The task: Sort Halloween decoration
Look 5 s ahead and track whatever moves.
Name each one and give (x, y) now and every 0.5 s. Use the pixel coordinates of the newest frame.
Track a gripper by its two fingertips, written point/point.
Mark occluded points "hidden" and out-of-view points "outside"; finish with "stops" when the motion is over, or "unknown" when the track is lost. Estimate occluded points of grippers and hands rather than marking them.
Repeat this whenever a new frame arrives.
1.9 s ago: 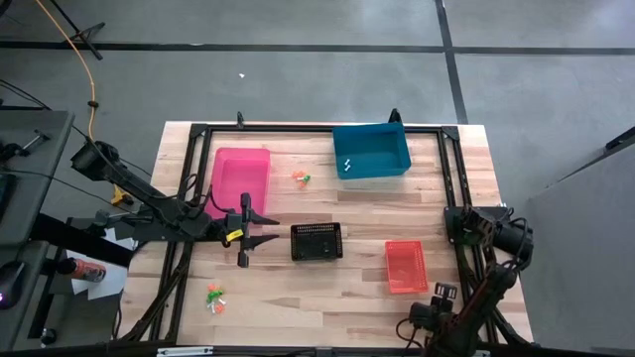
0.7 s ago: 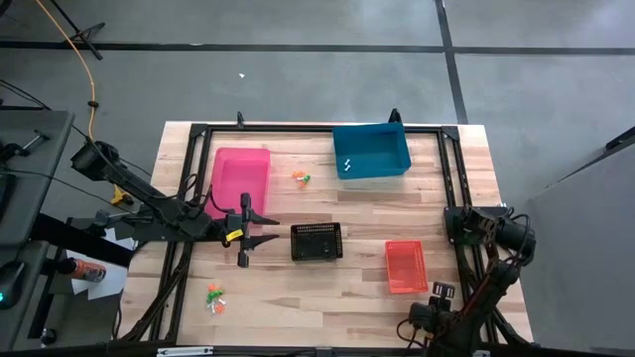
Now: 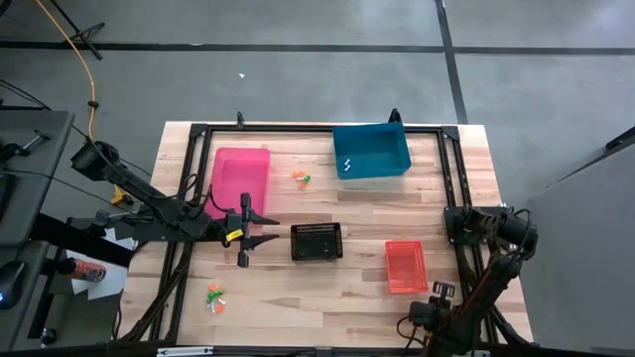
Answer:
robot's right gripper: (430, 314)/(432, 306) (430, 311)/(430, 309) (429, 310)/(430, 309) (428, 305)/(428, 303) (365, 296)/(365, 295) (344, 229)/(344, 228) (373, 176)/(373, 175) (369, 129)/(374, 125) (361, 135)/(365, 131) (359, 229)/(360, 223) (354, 261)/(354, 253)

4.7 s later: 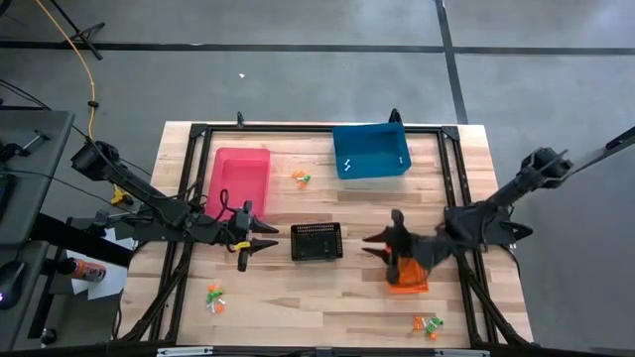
robot's left gripper: (279, 233)/(278, 242) (282, 234)/(281, 244) (266, 290)/(264, 300) (222, 315)/(226, 326) (204, 309)/(213, 318) (205, 306)/(212, 316) (203, 302)/(207, 313) (205, 299)/(209, 309) (212, 304)/(213, 309) stops
robot's right gripper: (362, 247)/(363, 240) (348, 257)/(349, 249) (344, 245)/(345, 238) (343, 242)/(345, 235) (338, 232)/(340, 225) stops

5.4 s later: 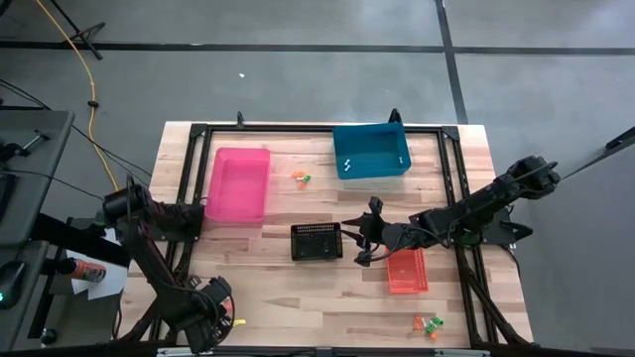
robot's left gripper: (214, 302)/(220, 309) (213, 297)/(219, 304) (212, 297)/(219, 304) (212, 297)/(218, 304) (213, 300)/(218, 305) (215, 304)/(215, 304) (215, 303)/(215, 303) (217, 300)/(217, 300) (252, 274)/(252, 274) (317, 236)/(317, 236) (315, 230)/(315, 230)

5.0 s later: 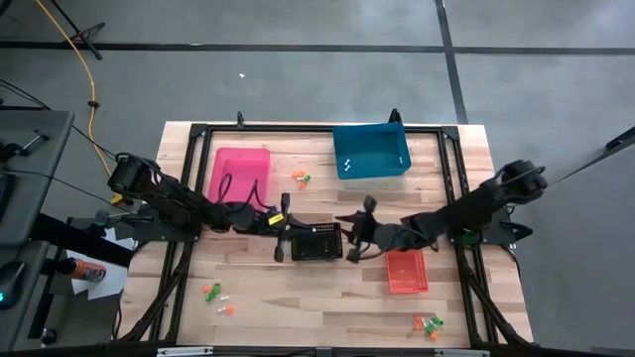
white toy bone: (314, 230) hidden hidden hidden hidden (344, 139) stops
robot's left gripper: (315, 230)/(315, 230) (319, 191)/(319, 191) (358, 160)/(358, 160) (351, 139)/(352, 140) (345, 142)/(350, 151) (312, 186)/(315, 195) (279, 196)/(281, 207) (276, 196)/(278, 208) (268, 193)/(271, 206) stops
robot's right gripper: (333, 225)/(335, 219) (327, 230)/(328, 223) (343, 227)/(345, 220) (345, 236)/(346, 228) (344, 233)/(346, 226) (344, 235)/(346, 227) (328, 201)/(331, 195) (302, 181)/(305, 177) (291, 176)/(296, 172) (301, 178)/(305, 176) (301, 194)/(303, 192)

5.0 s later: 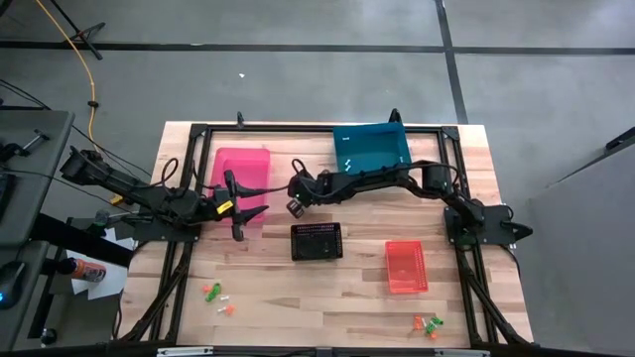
robot's right gripper: (301, 194)/(303, 192) (296, 178)/(298, 176) (296, 177)/(299, 176) (296, 180)/(298, 178) (305, 184)/(306, 181) (322, 181)/(321, 178) (309, 183)/(309, 178) (305, 171)/(312, 166) (306, 172)/(314, 170) (307, 180)/(315, 179) (310, 185)/(317, 184)

